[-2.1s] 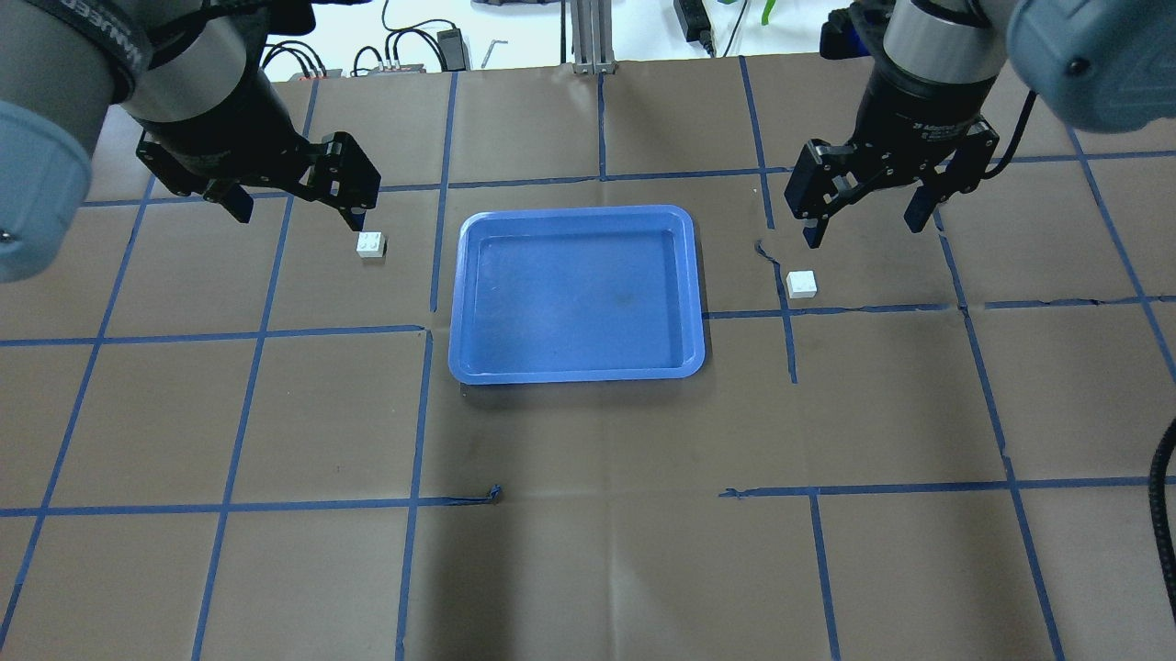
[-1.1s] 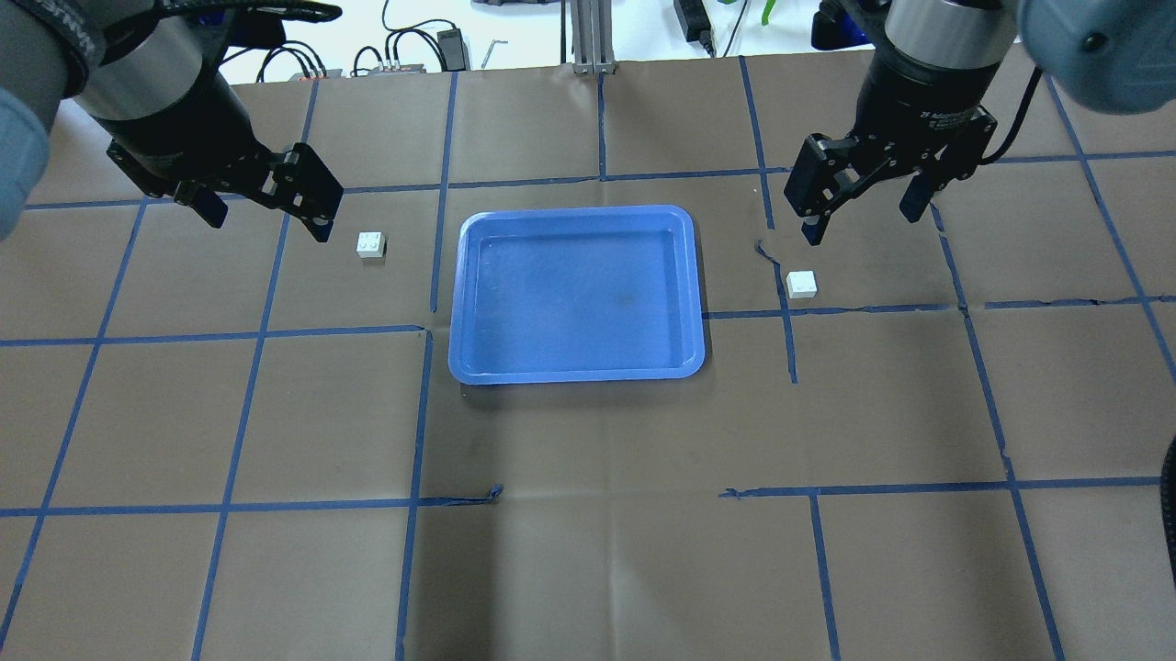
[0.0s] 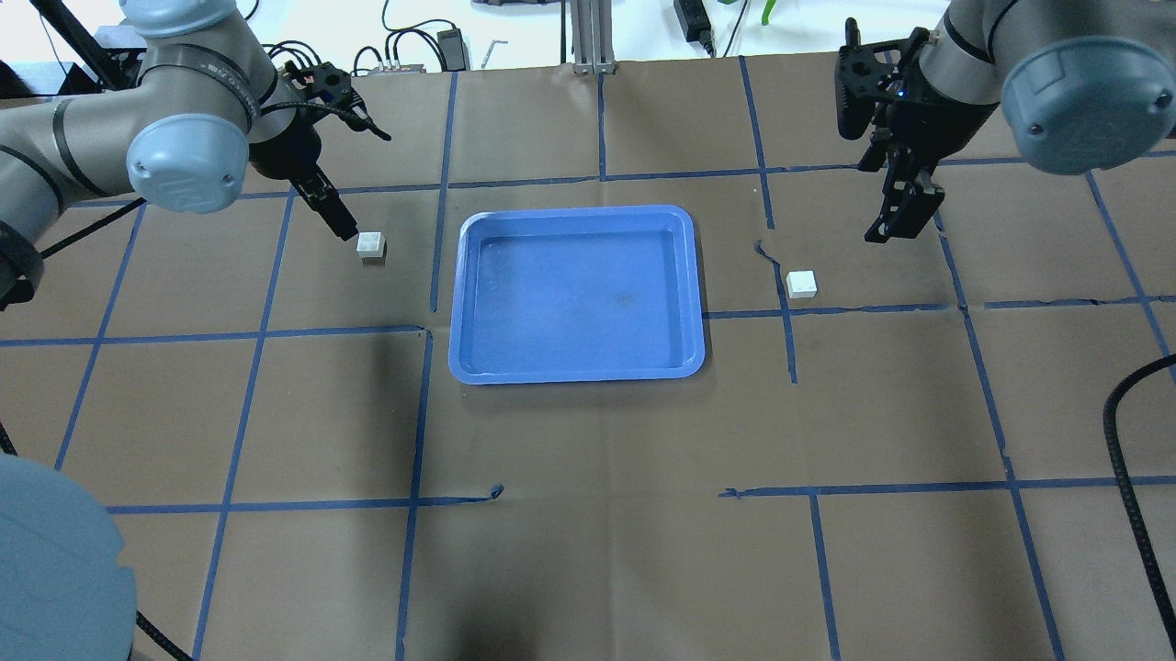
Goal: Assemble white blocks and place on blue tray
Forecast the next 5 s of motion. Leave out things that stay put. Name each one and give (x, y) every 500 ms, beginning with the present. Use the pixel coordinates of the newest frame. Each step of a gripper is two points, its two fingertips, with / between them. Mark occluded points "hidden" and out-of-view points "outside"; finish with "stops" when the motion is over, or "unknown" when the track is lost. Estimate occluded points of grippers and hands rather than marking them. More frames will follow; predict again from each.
white block: (371, 244) (371, 244) (371, 244) (371, 244) (388, 242) (449, 256) (546, 299) (553, 304) stops
white block: (801, 283) (801, 283) (801, 283) (801, 283) (801, 283) (801, 283) (801, 283) (801, 283) (802, 275) (777, 261) (694, 255)
robot's left gripper: (314, 190)/(349, 232) (360, 203)/(366, 252) (375, 224)/(372, 273) (376, 232)/(372, 272) (375, 233)/(374, 253) (471, 253)/(470, 274) (545, 285)/(544, 307) (557, 292)/(556, 314) (555, 284)/(553, 321) (519, 254)/(517, 312) (459, 242)/(460, 308)
robot's right gripper: (872, 238)/(868, 174) (856, 246)/(843, 187) (825, 296)/(811, 239) (820, 319)/(807, 263) (830, 316)/(819, 260) (820, 318)/(808, 263) (808, 308)/(799, 265) (803, 297)/(798, 274) (808, 285)/(804, 263) (777, 274)/(774, 251) (690, 266)/(691, 243)

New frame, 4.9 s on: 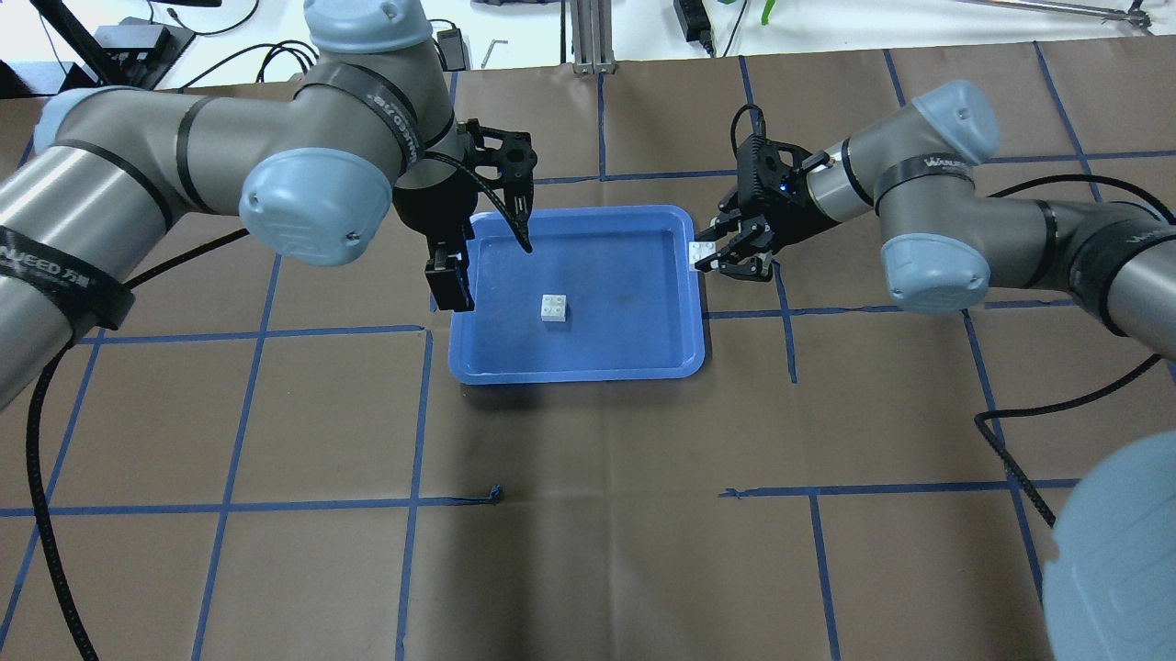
white block: (702, 255) (635, 261) (597, 280) (587, 293) (582, 299) (576, 304) stops
robot's left gripper: (466, 243)/(466, 307) (425, 232)/(445, 301) (338, 223)/(397, 274) (301, 232)/(387, 252) (274, 238)/(368, 241) (260, 232)/(357, 235) (254, 228)/(352, 231) stops
robot's right gripper: (699, 267)/(699, 243) (629, 266)/(632, 244) (587, 292)/(590, 270) (583, 305)/(586, 283) (580, 308)/(583, 286) (571, 314)/(574, 292) stops

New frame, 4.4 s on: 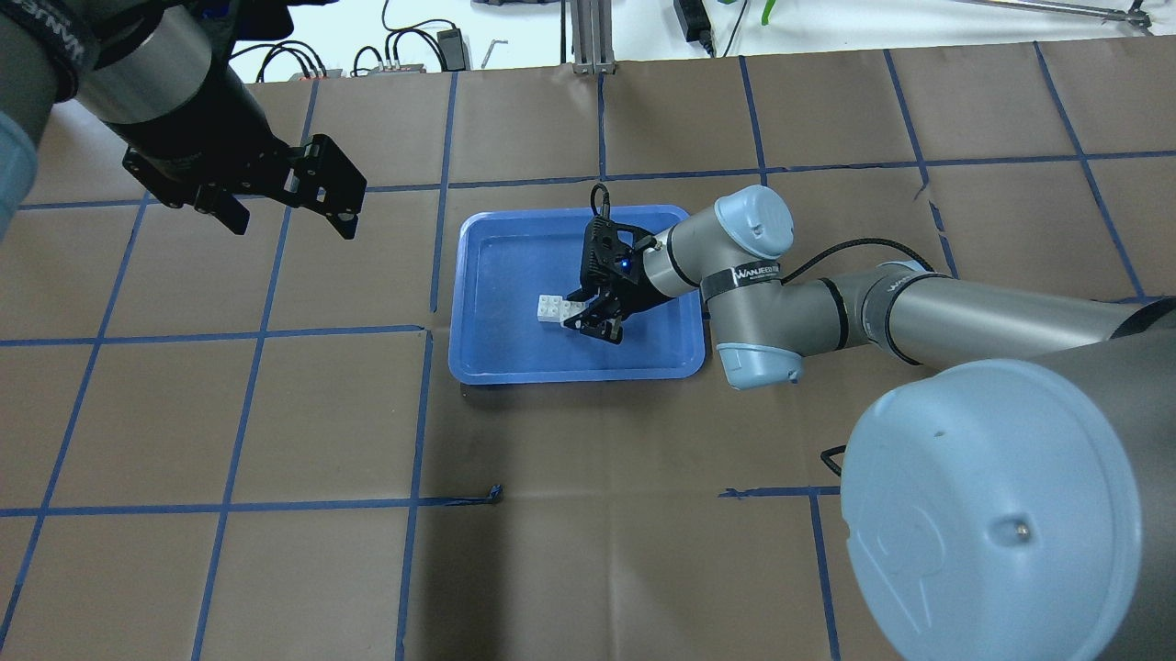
robot's left gripper: (251, 226)/(349, 229) (250, 227)/(348, 230) (249, 228)/(348, 231) (250, 227)/(349, 230) (254, 227)/(352, 231) (251, 226)/(350, 230) (249, 235)/(349, 240) (246, 235)/(346, 239) (249, 235)/(348, 238) (260, 235)/(355, 239) (278, 238)/(369, 242)
robot's right gripper: (569, 323)/(572, 302) (568, 320)/(571, 298) (568, 319)/(571, 298) (568, 321)/(571, 295) (568, 325)/(574, 284) (573, 302)/(590, 249) (635, 284)/(665, 238) (724, 275)/(776, 241) (789, 234)/(871, 220) (821, 212)/(921, 210) (829, 214)/(931, 213)

